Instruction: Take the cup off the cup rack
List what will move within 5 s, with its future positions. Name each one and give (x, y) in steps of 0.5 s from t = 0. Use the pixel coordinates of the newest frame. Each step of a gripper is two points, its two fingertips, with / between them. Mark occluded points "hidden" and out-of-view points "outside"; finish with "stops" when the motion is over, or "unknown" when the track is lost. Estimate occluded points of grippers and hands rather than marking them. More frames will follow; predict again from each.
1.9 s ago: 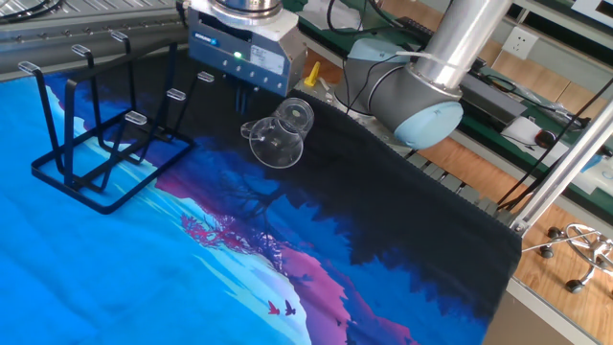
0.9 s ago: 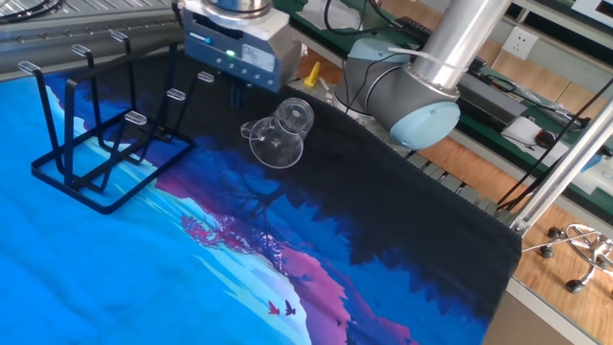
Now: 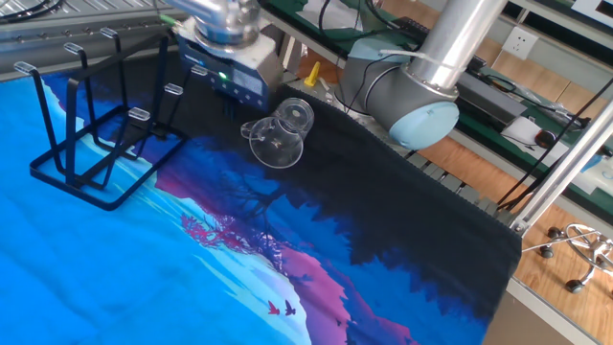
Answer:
clear plastic cup with handle: (281, 132) (292, 139) (302, 139) (311, 138) stops
robot gripper: (224, 115)/(231, 117) (263, 132)/(269, 135) (281, 142)/(287, 145) (298, 152)/(304, 155) (292, 150)/(299, 152) (260, 133)/(267, 135) (246, 141)/(253, 143) (254, 137)/(261, 139) (279, 124)/(286, 127) (285, 122)/(292, 124) (267, 122)/(274, 125)

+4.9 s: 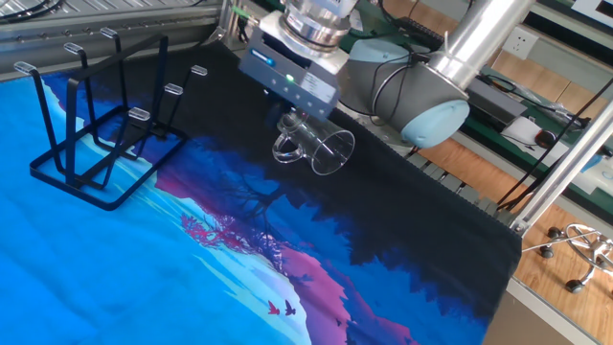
robot gripper: (267, 125)/(274, 127) (265, 110)/(272, 114) (288, 111)/(295, 115) (280, 85)/(286, 91) (265, 67)/(271, 73) (276, 64)/(280, 71) (311, 75)/(316, 81) (324, 107)/(332, 117) (324, 119)/(340, 141) (317, 121)/(336, 146) (311, 123)/(331, 148)

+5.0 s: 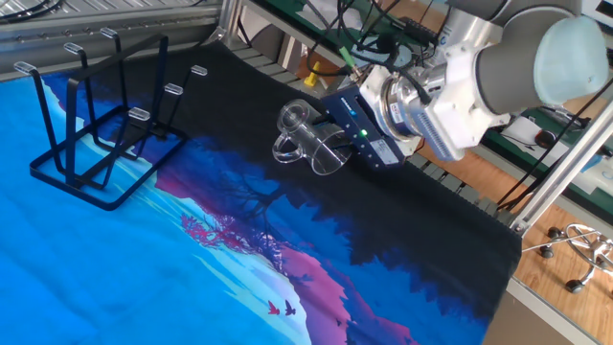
clear plastic cup with handle: (315, 138) (314, 137) (312, 131) (309, 126) (305, 121) (298, 112) (291, 104) (285, 97) (290, 101) stops
robot gripper: (311, 123)/(331, 148) (311, 119)/(331, 143) (317, 112)/(334, 134) (314, 102)/(331, 125) (303, 89)/(319, 106) (292, 79)/(311, 95) (282, 69)/(304, 83) (274, 61)/(298, 74) (286, 66)/(311, 79) (294, 71)/(320, 85) (291, 75)/(318, 87)

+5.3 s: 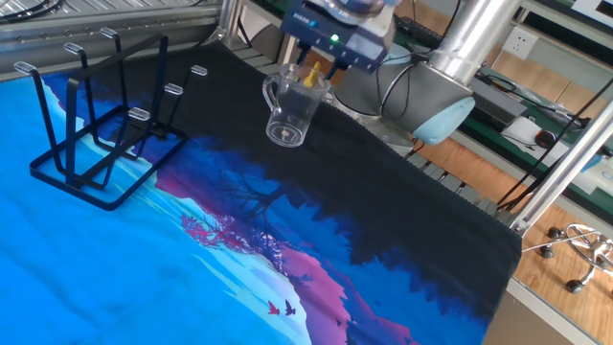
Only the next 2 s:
robot gripper: (298, 65)/(326, 80) (317, 106)/(340, 116) (331, 162)/(344, 166) (327, 190)/(335, 192) (320, 189)/(329, 192)

